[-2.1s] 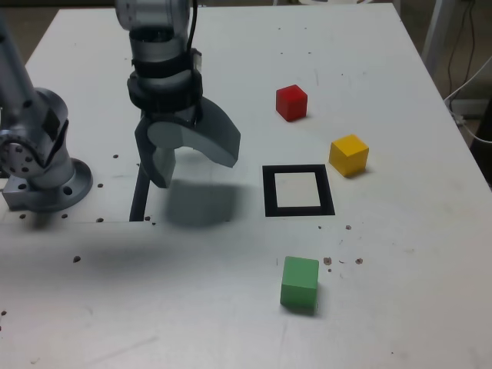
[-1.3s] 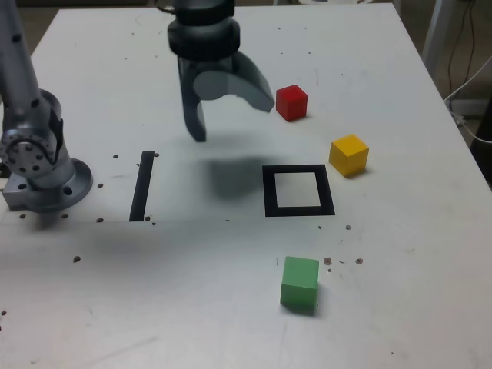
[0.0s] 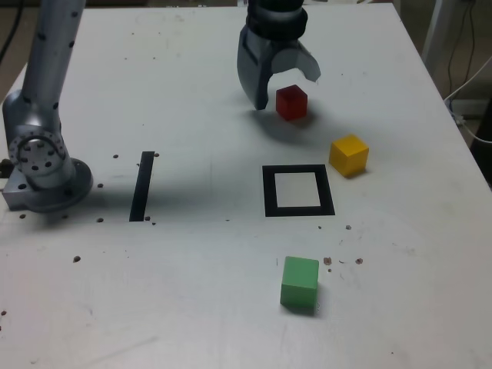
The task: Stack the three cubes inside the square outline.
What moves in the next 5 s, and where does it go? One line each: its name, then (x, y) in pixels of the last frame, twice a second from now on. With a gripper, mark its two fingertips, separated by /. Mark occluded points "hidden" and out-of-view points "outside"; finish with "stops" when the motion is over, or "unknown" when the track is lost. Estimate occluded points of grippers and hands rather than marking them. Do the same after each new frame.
red cube: (291, 103) (291, 103) (293, 103) (294, 103) (292, 119) (289, 136) (291, 152) (296, 170) (299, 180) stops
gripper: (303, 93)/(259, 101) (305, 100)/(270, 106) (302, 103)/(275, 108) (294, 106)/(284, 108) (292, 96)/(281, 98) (291, 137)/(278, 137) (290, 170)/(277, 169) (298, 177)/(285, 176) (312, 183)/(288, 183) (341, 180)/(282, 180) (335, 155)/(268, 152)

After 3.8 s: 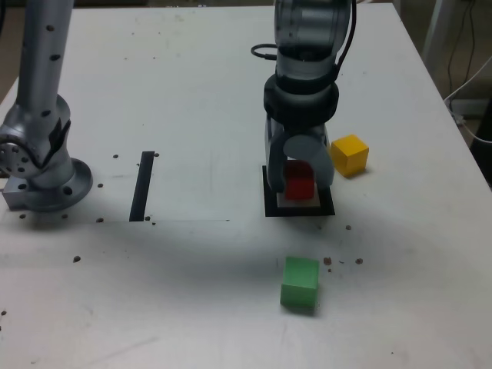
yellow cube: (349, 155) (349, 155) (349, 155) (349, 155) (349, 155) (349, 155) (349, 155) (350, 156) (356, 156) (347, 143) (315, 139)
gripper: (305, 182)/(289, 182) (338, 181)/(287, 181) (341, 170)/(275, 169) (357, 131)/(287, 126) (374, 106)/(311, 119) (374, 126)/(320, 139) (371, 145)/(325, 156) (355, 150)/(331, 157) (351, 157)/(342, 160) (342, 147)/(335, 149) (311, 125)/(303, 126)

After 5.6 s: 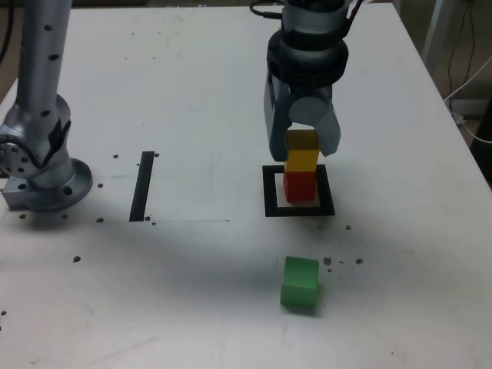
yellow cube: (301, 151) (301, 158) (301, 164) hidden hidden hidden hidden hidden (301, 164) hidden hidden
green cube: (300, 282) (300, 282) (300, 282) (300, 282) (300, 282) (300, 282) (300, 282) (301, 281) (304, 280) (286, 259) (281, 191)
gripper: (297, 150)/(289, 150) (301, 157)/(289, 157) (335, 160)/(285, 160) (346, 157)/(278, 156) (317, 170)/(242, 166) (332, 262)/(249, 251) (330, 297)/(257, 288) (318, 295)/(264, 288) (295, 281)/(279, 279) (282, 264)/(277, 264) (279, 181)/(274, 181)

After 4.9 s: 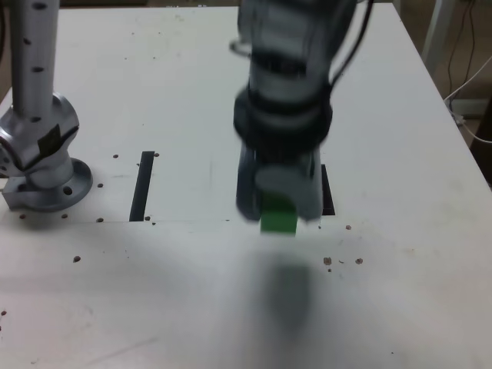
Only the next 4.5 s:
green cube: (278, 210) (291, 114) (295, 116) (298, 128) (300, 139) (303, 140) (305, 141) stops
gripper: (272, 208)/(268, 207) (285, 115)/(280, 115) (287, 117)/(283, 117) (291, 130)/(287, 130) (291, 139)/(287, 139) (331, 142)/(284, 142) (355, 143)/(285, 143) (340, 131)/(268, 130) (300, 118)/(223, 115) (214, 159)/(144, 148)

